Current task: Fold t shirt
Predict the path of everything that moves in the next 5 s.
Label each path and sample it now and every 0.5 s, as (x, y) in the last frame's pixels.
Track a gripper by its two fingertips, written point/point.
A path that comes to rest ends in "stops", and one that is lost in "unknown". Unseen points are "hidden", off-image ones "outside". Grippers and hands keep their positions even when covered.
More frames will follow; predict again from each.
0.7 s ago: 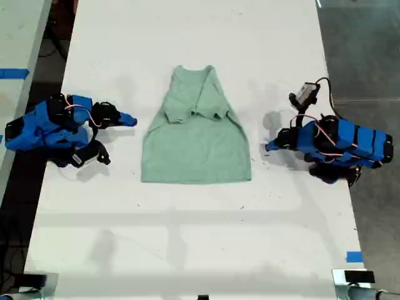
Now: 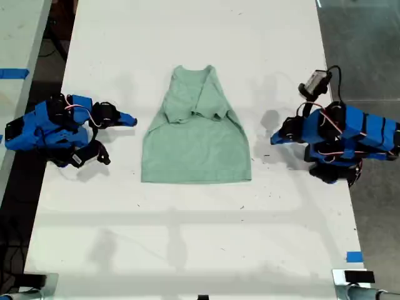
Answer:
robot's right gripper: (274, 144)/(273, 144) (256, 148)/(243, 145) (252, 152)/(245, 151) (251, 146)/(250, 146) (226, 139)/(225, 139) (205, 152)/(195, 153) (224, 138)/(221, 138) (262, 145)/(262, 145) (268, 154)/(268, 153) stops

